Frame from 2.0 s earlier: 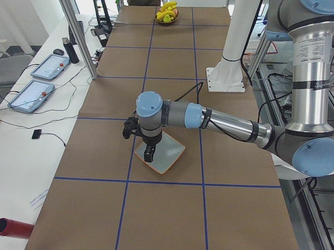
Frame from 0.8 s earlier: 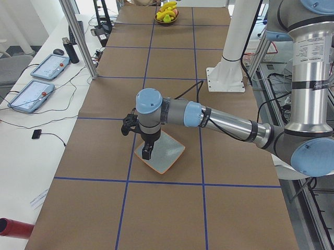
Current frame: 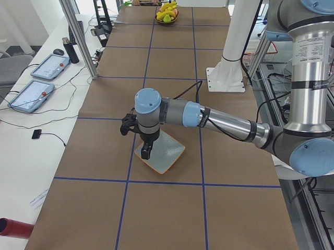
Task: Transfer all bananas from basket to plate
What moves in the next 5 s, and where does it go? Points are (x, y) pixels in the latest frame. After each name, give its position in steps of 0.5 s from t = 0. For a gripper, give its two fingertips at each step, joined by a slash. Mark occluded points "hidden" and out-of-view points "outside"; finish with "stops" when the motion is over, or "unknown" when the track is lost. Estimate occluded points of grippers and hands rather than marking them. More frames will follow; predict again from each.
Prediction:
yellow banana: (167, 6) (166, 6) (166, 6) (164, 6) (159, 3) hidden hidden hidden hidden (131, 17) hidden
robot's left gripper: (147, 157)/(153, 140) (148, 158)/(153, 140) (148, 159)/(154, 141) (149, 160)/(155, 142) (150, 160)/(155, 143) (147, 156)/(153, 139) (125, 134)/(138, 120) (121, 106)/(132, 94) (129, 74)/(135, 60) (140, 57)/(141, 42) (148, 56)/(145, 42)
robot's right gripper: (170, 4)/outside (172, 7)/(172, 2) (174, 7)/(174, 3) (173, 7)/(173, 5) (171, 3)/(171, 1) outside outside outside (146, 5)/(144, 3) (147, 21)/(144, 19) (152, 35)/(149, 32)

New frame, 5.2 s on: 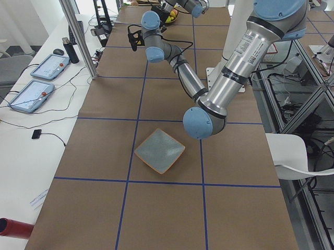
yellow banana: hidden (145, 46) (146, 48) (148, 49) (149, 49) (149, 49) (149, 50) (150, 51) (152, 55) (154, 59) (156, 66)
robot's left gripper: (150, 57)/(145, 43) (155, 56)/(148, 43) (156, 54)/(149, 43) (155, 55)/(147, 44) (155, 55)/(148, 45) (153, 53)/(150, 47) (153, 52)/(150, 47) (154, 53)/(151, 48) (158, 59)/(155, 54) (159, 61)/(156, 55) (160, 70)/(158, 64)
robot's right gripper: (154, 38)/(150, 35) (159, 44)/(155, 40) (163, 47)/(159, 43) (165, 47)/(161, 43) (166, 46)/(162, 43) (166, 46)/(162, 42) (169, 46)/(162, 39) (160, 37)/(153, 30) (145, 26)/(140, 20) (143, 19)/(138, 13) (140, 12)/(135, 6)

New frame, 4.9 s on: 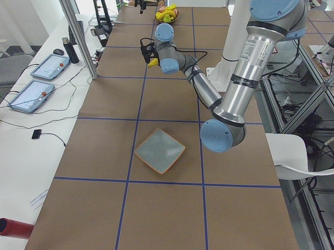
yellow banana: (156, 62) (158, 82) (160, 93) (162, 111) (163, 134) (159, 136) (156, 138) (156, 141) (156, 143) (152, 146) (157, 149)
robot's left gripper: (160, 67)/(158, 61) (160, 86)/(160, 79) (162, 106)/(162, 99) (160, 126)/(162, 119) (157, 135)/(159, 129) (153, 138)/(155, 131) (149, 140)/(151, 133) (152, 142)/(154, 136) (153, 145)/(155, 138) (151, 146)/(154, 138) (149, 145)/(153, 135)
robot's right gripper: (141, 13)/(136, 7) (141, 6)/(136, 1) (147, 1)/outside (149, 1)/outside (150, 1)/outside (151, 1)/outside stops

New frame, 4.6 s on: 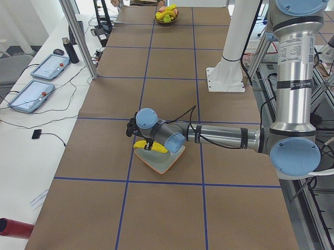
yellow banana: (151, 146) (158, 150) (163, 152) stops
robot's left gripper: (151, 146)/(153, 137) (149, 145)/(153, 134) (146, 140)/(151, 125) (141, 130)/(147, 116) (140, 127)/(147, 113) stops
robot's right gripper: (152, 1)/outside (152, 1)/outside (152, 1)/outside (156, 3)/outside (160, 6)/(158, 1) (165, 6)/(162, 2) (170, 5)/(166, 0) (173, 4)/outside (175, 5)/(169, 1) (176, 8)/(170, 3) (174, 9)/(169, 4)

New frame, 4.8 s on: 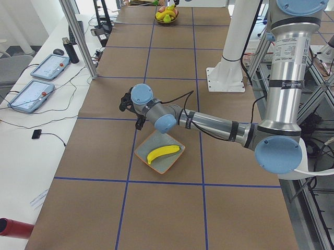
yellow banana: (170, 8) (169, 8) (169, 8) (168, 8) (167, 7) (165, 7) (165, 4) hidden hidden hidden hidden
robot's right gripper: (175, 8)/(169, 3) (174, 10)/(169, 5) (174, 11)/(169, 7) (172, 11)/(170, 9) (171, 10)/(168, 8) (168, 8)/(166, 6) (168, 3)/(165, 1) (169, 2)/outside outside outside outside

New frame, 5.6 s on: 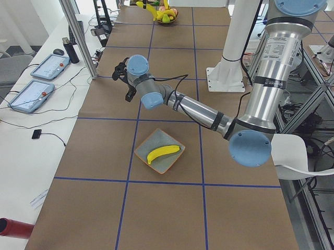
yellow banana: (149, 9) (149, 18) (151, 24) (153, 31) (153, 40) (154, 42) (155, 44) stops
robot's left gripper: (131, 99)/(139, 85) (127, 80)/(136, 68) (131, 66)/(140, 55) (137, 61)/(146, 51) (146, 59)/(155, 49) (154, 55)/(163, 45) (156, 53)/(165, 44) (156, 52)/(164, 44) (157, 52)/(164, 45) stops
robot's right gripper: (145, 9)/(146, 8) (144, 18)/(146, 17) (146, 26)/(149, 25) (148, 32)/(152, 31) (144, 38)/(148, 36) (141, 41)/(145, 39) (141, 42)/(146, 40) (146, 45)/(150, 42) (148, 44)/(153, 41) (149, 44)/(153, 41) (148, 42)/(155, 38)

